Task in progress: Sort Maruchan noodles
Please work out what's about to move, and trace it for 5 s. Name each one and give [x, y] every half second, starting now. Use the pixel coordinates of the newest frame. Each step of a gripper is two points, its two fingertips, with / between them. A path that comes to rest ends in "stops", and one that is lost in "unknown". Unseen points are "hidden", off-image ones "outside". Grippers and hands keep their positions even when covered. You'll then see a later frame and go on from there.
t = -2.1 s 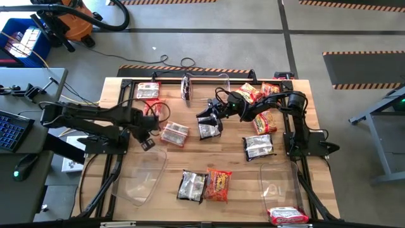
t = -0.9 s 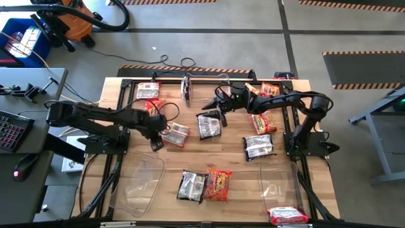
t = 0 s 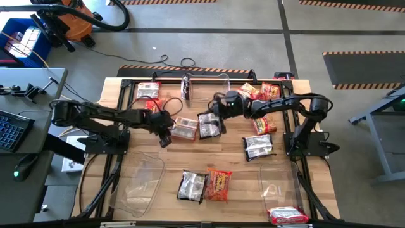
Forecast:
red and white noodle packet: [184, 129] [184, 129] [186, 128] [189, 124] [186, 116] [188, 111] [190, 108] stops
robot's left gripper: [171, 134]/[171, 134] [170, 133]/[171, 134] [171, 131]/[173, 137] [178, 131]/[178, 131] [179, 123]/[179, 123] [181, 115]/[181, 115] [184, 111]/[184, 111] [183, 110]/[183, 110] [181, 110]/[181, 110] stops
robot's right gripper: [204, 123]/[203, 115] [203, 129]/[202, 118] [202, 129]/[201, 118] [202, 129]/[201, 119] [201, 129]/[200, 118] [202, 128]/[201, 117] [202, 121]/[201, 111] [198, 116]/[196, 106] [199, 113]/[196, 104] stops

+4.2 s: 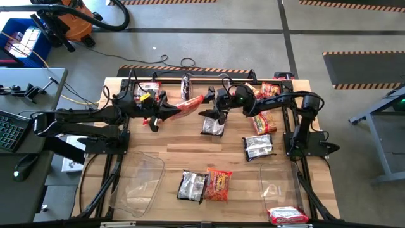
red and white noodle packet: [187, 108] [187, 108] [187, 108] [187, 108] [188, 108] [188, 111] [185, 116] [184, 116] [184, 117] [169, 135] [154, 154]
robot's left gripper: [181, 110]/[181, 110] [180, 109]/[180, 109] [179, 109]/[179, 109] [179, 107]/[179, 107] [179, 106]/[179, 109] [169, 101]/[170, 108] [183, 109]/[184, 116] [185, 111]/[186, 121] [186, 110]/[187, 120] [188, 115]/[188, 120] [170, 131]/[169, 134]
robot's right gripper: [199, 113]/[196, 103] [201, 110]/[197, 100] [198, 111]/[194, 101] [192, 116]/[189, 106] [191, 112]/[190, 108] [193, 114]/[193, 111] [191, 119]/[190, 115] [191, 119]/[190, 115] [190, 118]/[190, 114] [190, 119]/[189, 114] [197, 113]/[197, 106]

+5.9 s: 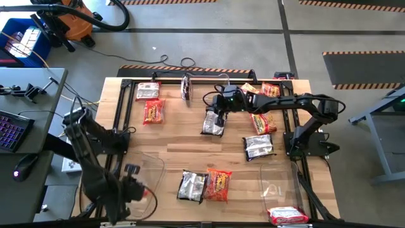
red and white noodle packet: [132, 192] [132, 198] [146, 194] [150, 196] [147, 198] [146, 200] [148, 201] [145, 202] stops
clear plastic bin: [137, 184] [137, 184] [147, 184] stops
robot's left gripper: [137, 188]/[136, 191] [137, 194]/[135, 198] [155, 185]/[153, 189] [157, 193]/[156, 197] [153, 195]/[152, 199] [148, 197]/[146, 206] [149, 209]/[149, 211] [153, 185]/[153, 186] [157, 203]/[157, 203] [156, 206]/[156, 206] [167, 185]/[167, 185]
robot's right gripper: [206, 108]/[206, 108] [205, 113]/[205, 113] [206, 115]/[206, 115] [206, 115]/[206, 115] [207, 115]/[207, 115] [207, 116]/[207, 116] [208, 116]/[208, 116] [209, 117]/[209, 117] [209, 117]/[209, 117] [209, 117]/[209, 117] [211, 120]/[211, 120]

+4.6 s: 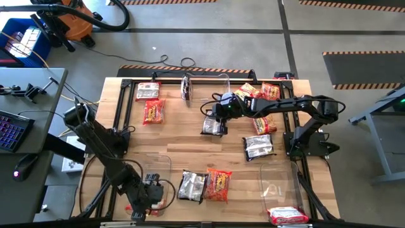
black stir-fry noodle packet with silver back: [259, 147] [259, 147] [259, 147] [259, 147] [259, 146] [259, 147] [259, 148] [252, 148] [231, 147] [227, 148] [222, 150]
robot's left gripper: [157, 203]/[157, 203] [171, 179]/[171, 179] [191, 138]/[191, 138] [206, 131]/[206, 131] [206, 128]/[206, 128] [205, 129]/[205, 129] [205, 129]/[205, 129] [205, 130]/[205, 130] [205, 128]/[205, 130] [204, 131]/[204, 134] [209, 146]/[208, 151]
robot's right gripper: [209, 117]/[209, 117] [211, 122]/[211, 122] [223, 122]/[223, 122] [247, 132]/[248, 130] [244, 142]/[247, 135] [245, 140]/[245, 140] [244, 139]/[244, 138] [259, 148]/[259, 148] [236, 141]/[236, 141] [239, 143]/[239, 143] [232, 141]/[232, 141]

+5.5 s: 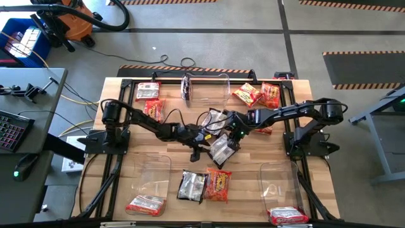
black stir-fry noodle packet with silver back: [223, 150] [222, 148] [222, 145] [221, 144] [220, 144] [218, 136] [215, 123] [213, 93] [205, 74] [200, 66] [200, 66]
robot's left gripper: [210, 147]/[210, 151] [210, 143]/[210, 143] [212, 136]/[212, 136] [213, 135]/[213, 135] [213, 133]/[213, 133] [212, 122]/[212, 122] [202, 110]/[202, 110] [199, 105]/[199, 107] [198, 85]/[200, 87] [194, 77]/[196, 78] [193, 75]/[195, 77]
robot's right gripper: [227, 140]/[227, 140] [230, 140]/[230, 138] [234, 139]/[237, 135] [233, 139]/[235, 134] [226, 144]/[227, 140] [223, 139]/[223, 138] [222, 127]/[222, 126] [219, 100]/[220, 98] [207, 81]/[207, 80] [205, 73]/[205, 72] [203, 75]/[203, 74]

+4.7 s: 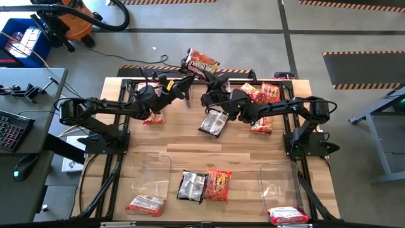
black stir-fry noodle packet with silver back: [200, 65] [200, 66] [198, 67] [198, 68] [195, 69] [192, 69] [190, 68] [189, 68] [190, 71] [194, 77] [195, 82]
robot's left gripper: [193, 75]/[195, 77] [193, 75]/[195, 77] [195, 77]/[197, 80] [191, 76]/[195, 77] [191, 76]/[194, 75] [199, 75]/[201, 75] [198, 73]/[199, 72] [196, 71]/[197, 72] [185, 79]/[187, 79] [192, 84]/[193, 84] [193, 88]/[195, 88]
robot's right gripper: [204, 74]/[205, 72] [203, 75]/[204, 73] [202, 76]/[203, 75] [202, 77]/[202, 75] [200, 78]/[201, 77] [196, 78]/[197, 76] [196, 78]/[196, 76] [201, 79]/[203, 73] [223, 81]/[224, 80] [225, 88]/[225, 88] [223, 90]/[223, 90]

